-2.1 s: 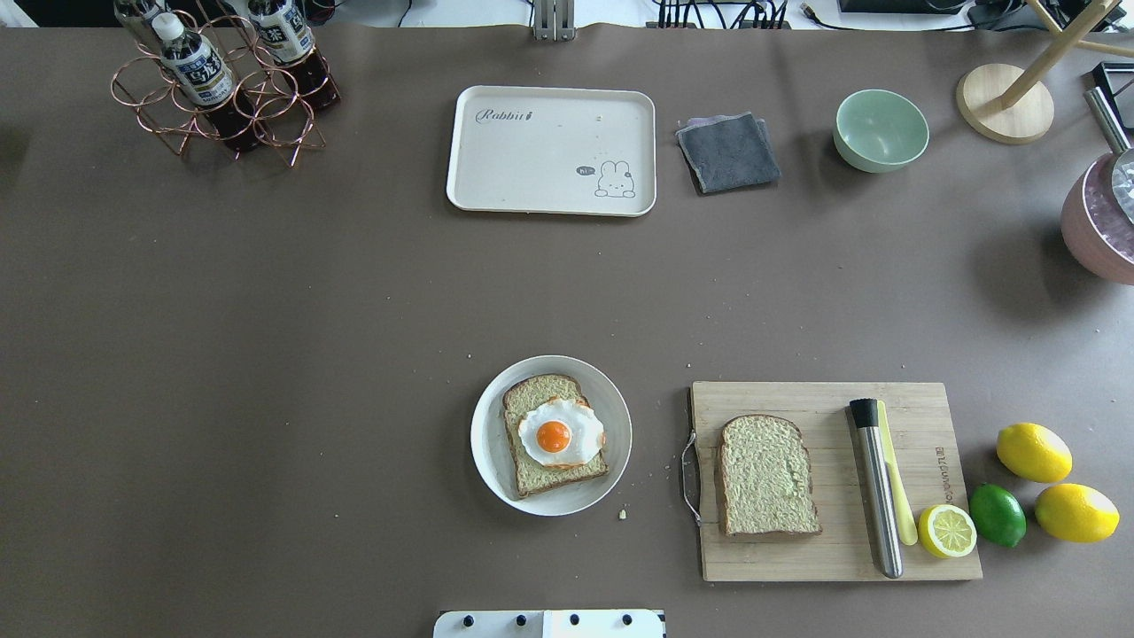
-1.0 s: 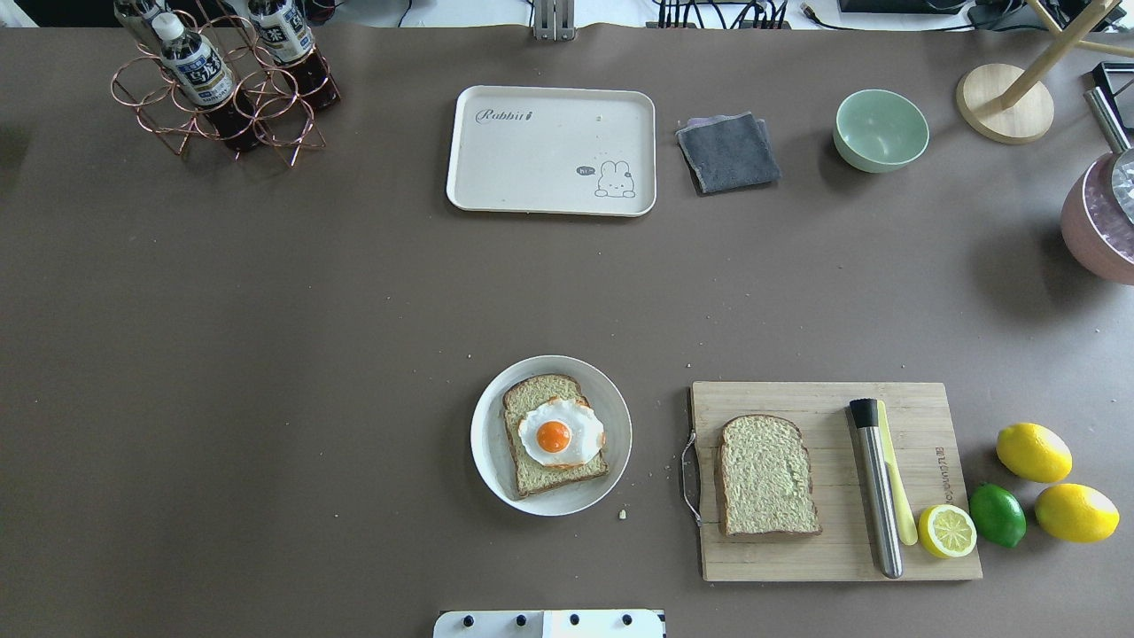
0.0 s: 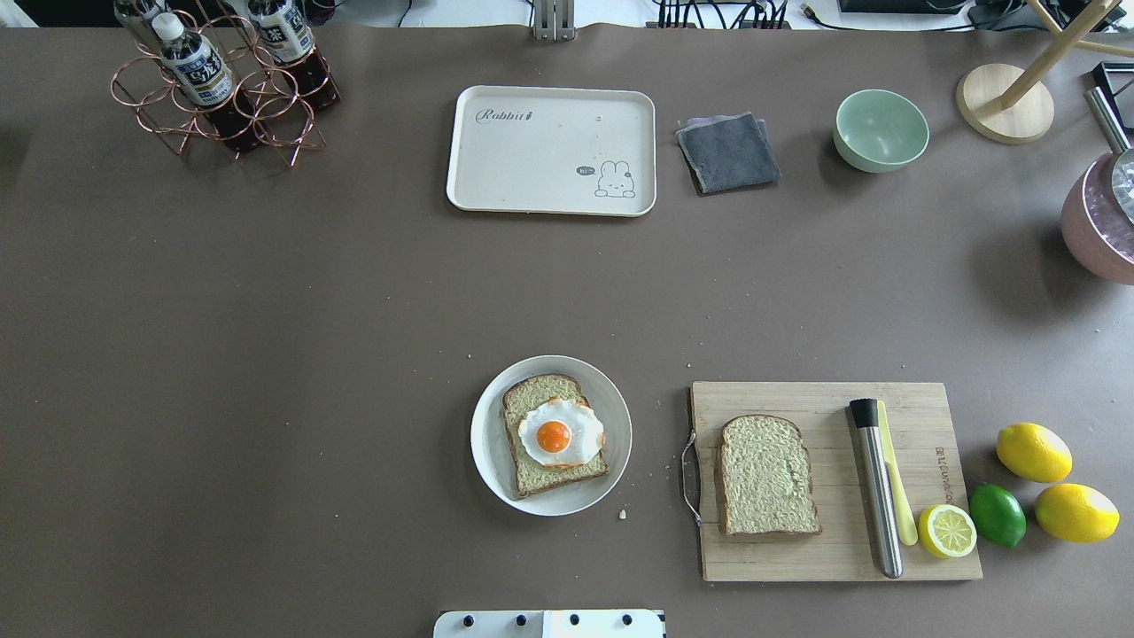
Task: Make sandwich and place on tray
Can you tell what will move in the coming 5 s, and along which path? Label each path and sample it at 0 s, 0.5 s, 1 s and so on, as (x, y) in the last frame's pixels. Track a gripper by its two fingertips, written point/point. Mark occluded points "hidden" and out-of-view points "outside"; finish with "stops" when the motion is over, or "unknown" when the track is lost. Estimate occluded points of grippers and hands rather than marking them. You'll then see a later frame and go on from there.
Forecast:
robot's right gripper: outside outside outside (1080, 319)/outside (927, 366)/(993, 382) (830, 416)/(890, 433) (796, 450)/(852, 462) (773, 469)/(825, 479) (773, 478)/(817, 486) (778, 484)/(809, 489) (790, 484)/(794, 485)

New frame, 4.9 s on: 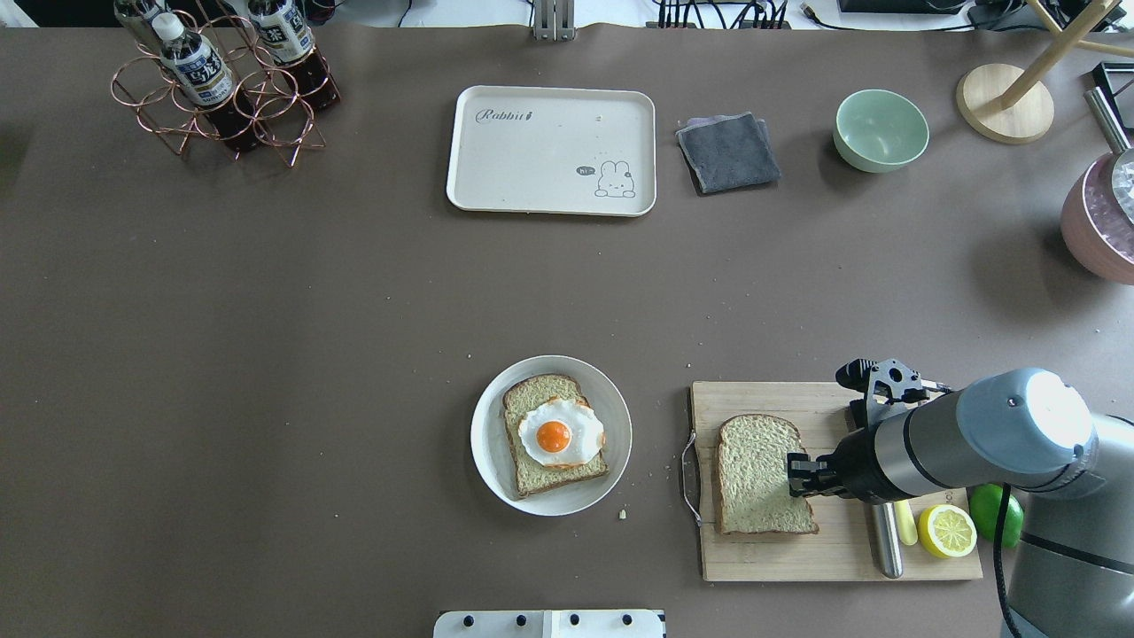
plain bread slice: (764, 477) (755, 469) (688, 450) (589, 427) (567, 423) (558, 428) stops
robot's left gripper: outside outside outside outside outside outside outside outside (26, 307)/(94, 309) (265, 357)/(331, 353) (414, 424)/(478, 420)
robot's right gripper: (790, 486)/(794, 487) (784, 474)/(787, 475) (723, 458)/(726, 458) (626, 435)/(629, 435) (596, 427)/(598, 428) (590, 432)/(593, 432) (583, 438)/(595, 440) (588, 393)/(644, 407) (710, 308)/(764, 329) (851, 297)/(901, 310) (981, 298)/(1031, 304)

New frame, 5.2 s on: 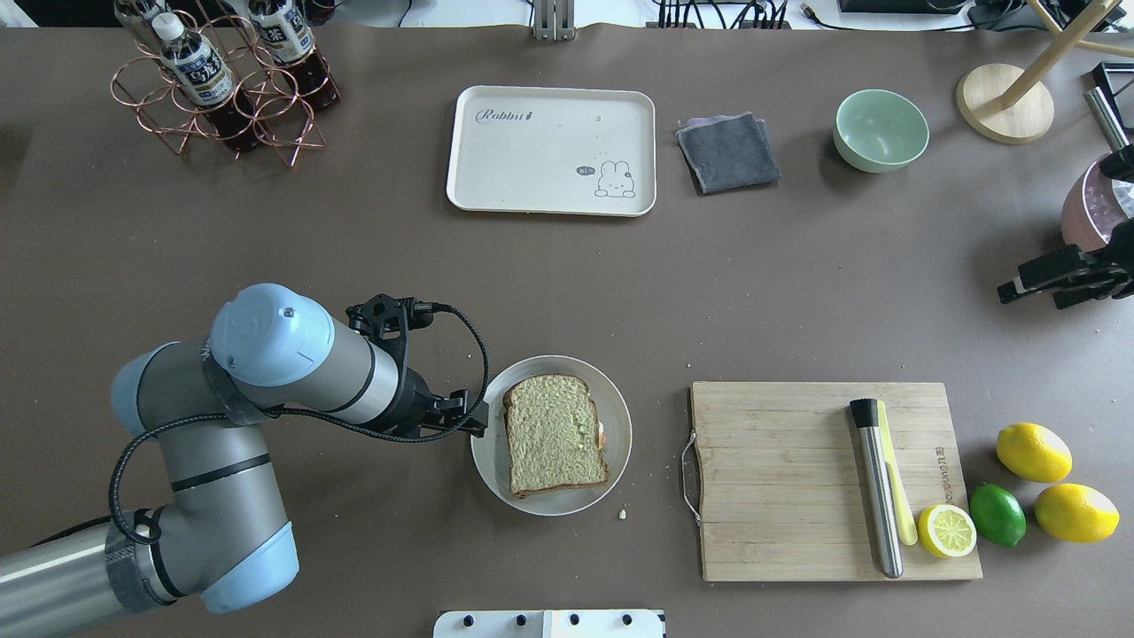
plain bread slice: (555, 434) (555, 439) (555, 443) (551, 391) (547, 271) (547, 182) (547, 155) (547, 145) stops
round white plate: (551, 434) (552, 437) (555, 438) (550, 386) (545, 268) (544, 182) (544, 155) (544, 145) stops
brown-crusted bread slice: (553, 436) (553, 439) (555, 440) (552, 388) (546, 271) (547, 185) (547, 159) (547, 149) stops
fried egg: (562, 432) (563, 437) (566, 440) (561, 387) (556, 268) (556, 182) (556, 155) (555, 144) stops
robot's left gripper: (434, 431)/(494, 428) (460, 440)/(496, 438) (483, 441)/(485, 441) (476, 383)/(478, 382) (474, 269)/(476, 269) (476, 179)/(478, 179) (483, 151)/(485, 151) (483, 144)/(485, 144) (475, 143)/(495, 140) (439, 126)/(477, 120) (323, 138)/(367, 135)
robot's right gripper: (1018, 302)/(1068, 306) (1051, 309)/(1102, 312) (1053, 310)/(1104, 313) (1068, 309)/(1122, 309) outside outside outside stops

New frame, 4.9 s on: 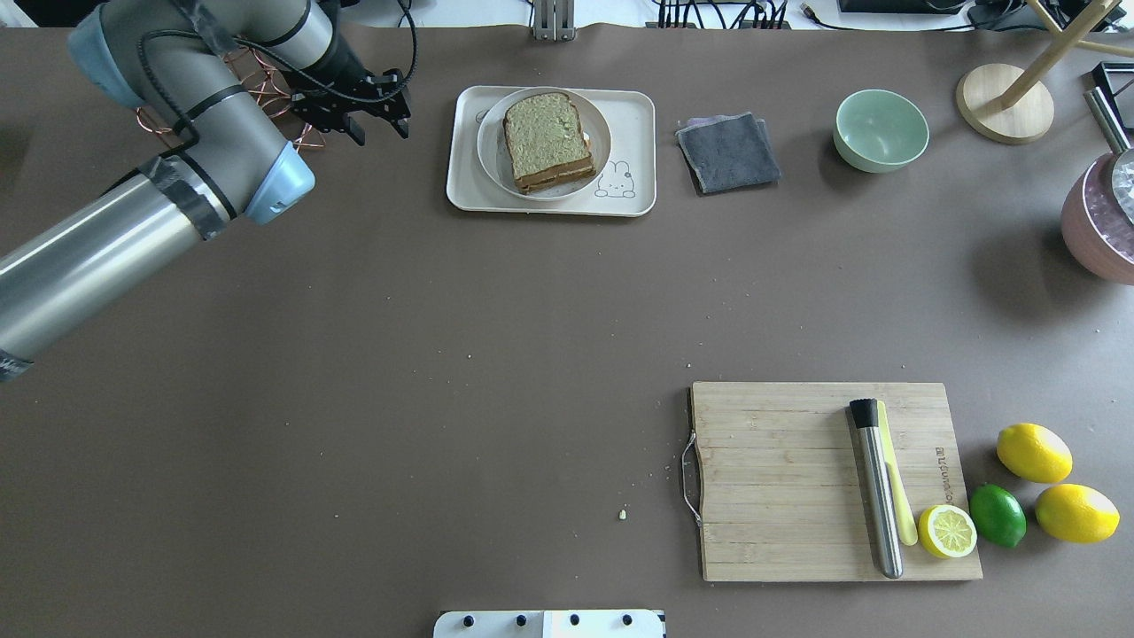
robot's left gripper: (351, 136)/(393, 131) (140, 149)/(201, 160) outside outside outside outside outside outside outside outside outside

